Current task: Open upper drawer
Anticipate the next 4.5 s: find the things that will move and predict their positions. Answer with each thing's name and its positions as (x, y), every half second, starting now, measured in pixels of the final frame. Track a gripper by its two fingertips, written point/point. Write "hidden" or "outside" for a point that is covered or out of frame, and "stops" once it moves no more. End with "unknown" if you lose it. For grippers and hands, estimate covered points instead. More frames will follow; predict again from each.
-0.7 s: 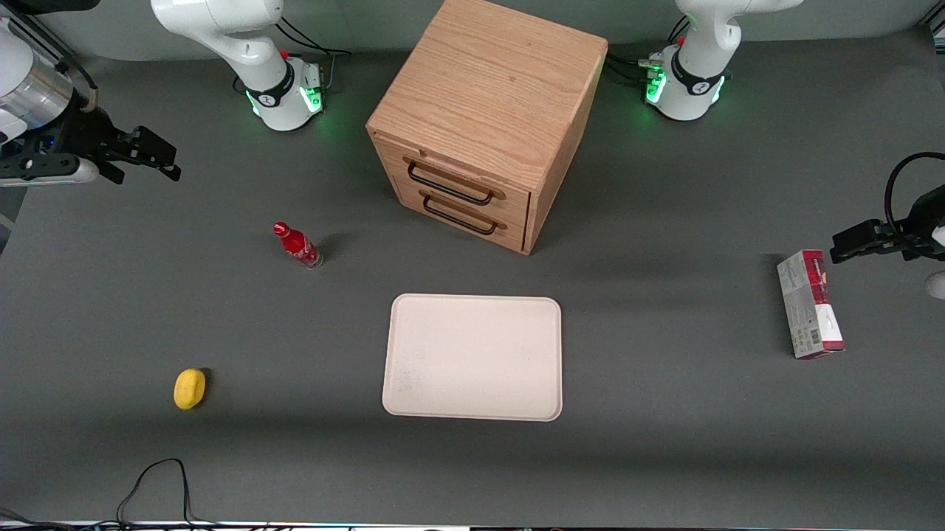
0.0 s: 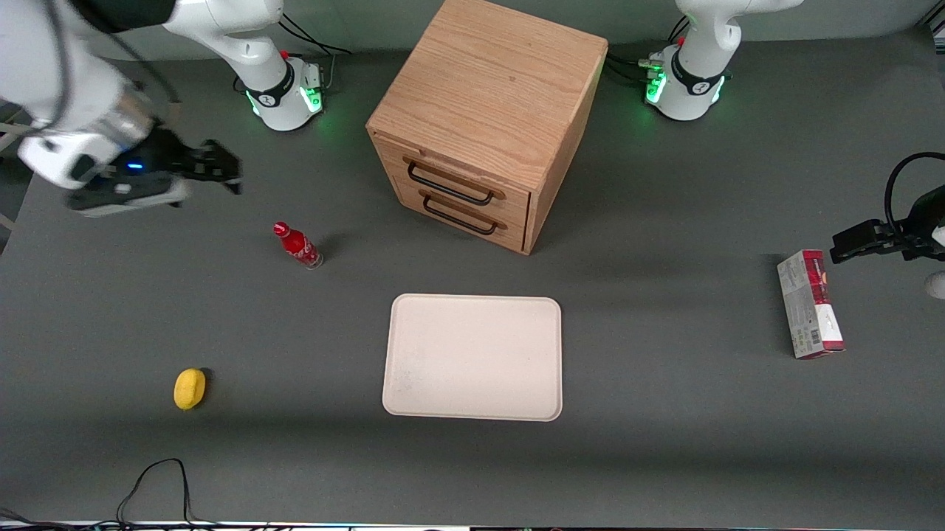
wooden upper drawer with black handle: (480, 122) (480, 122) (480, 122) (480, 122) (480, 122) (471, 140) (457, 167) (439, 203) (422, 235) (422, 235)
gripper: (180, 202)/(235, 190) (339, 190)/(381, 152) (405, 188)/(428, 140) (425, 211)/(444, 167) (425, 224)/(443, 182) (423, 239)/(441, 197) (393, 297)/(411, 253) (362, 334)/(384, 290) (314, 367)/(345, 320) (186, 297)/(239, 265)

